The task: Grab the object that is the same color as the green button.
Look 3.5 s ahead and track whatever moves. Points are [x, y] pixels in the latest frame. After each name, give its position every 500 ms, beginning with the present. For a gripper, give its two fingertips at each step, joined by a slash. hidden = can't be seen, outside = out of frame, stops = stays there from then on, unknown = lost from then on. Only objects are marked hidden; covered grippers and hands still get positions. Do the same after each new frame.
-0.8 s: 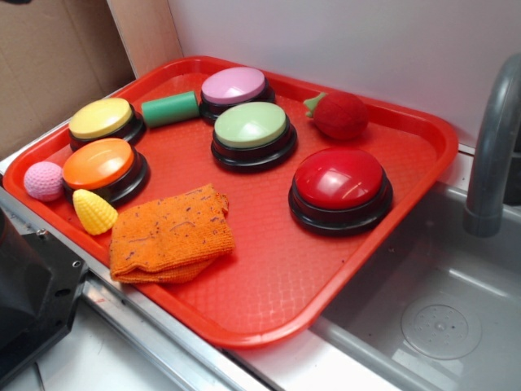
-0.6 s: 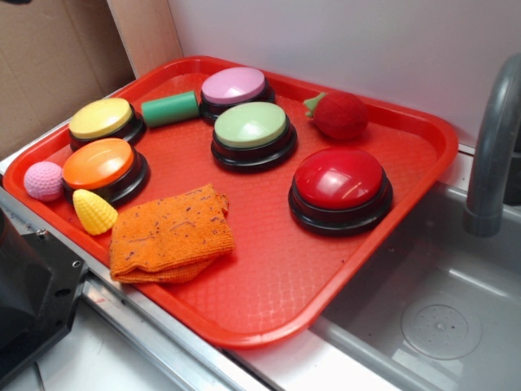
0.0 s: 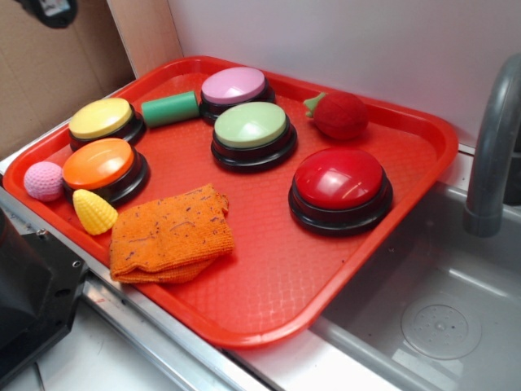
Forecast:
green cylinder: [170, 109] [170, 109] [170, 109] [170, 109] [165, 109] [159, 110] [147, 88] [130, 43]
robot's right gripper: [33, 5]/[64, 23] [82, 22]/[105, 45] [124, 56]/[137, 81] [152, 90]/[162, 115] [169, 110]/[177, 134] [167, 117]/[177, 133] [140, 90]/[159, 102] [130, 49]/[153, 58]

